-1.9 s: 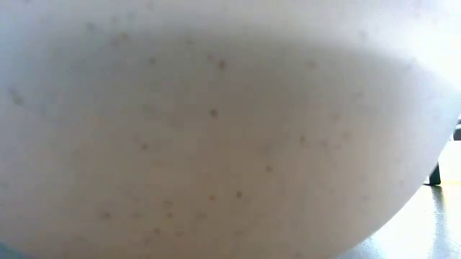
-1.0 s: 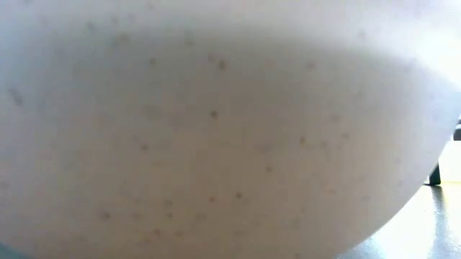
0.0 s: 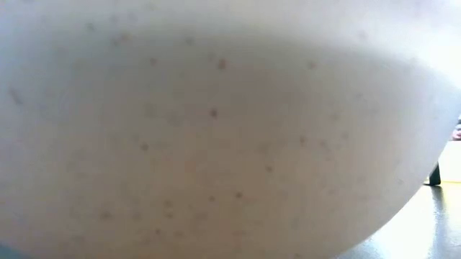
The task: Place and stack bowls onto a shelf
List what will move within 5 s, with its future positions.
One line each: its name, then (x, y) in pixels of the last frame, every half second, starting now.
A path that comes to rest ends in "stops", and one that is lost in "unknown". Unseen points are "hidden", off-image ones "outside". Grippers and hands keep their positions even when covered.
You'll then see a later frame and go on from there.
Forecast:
pale yellow bowl: (450, 162) (450, 162) (450, 159) (451, 152) hidden hidden hidden hidden hidden hidden hidden

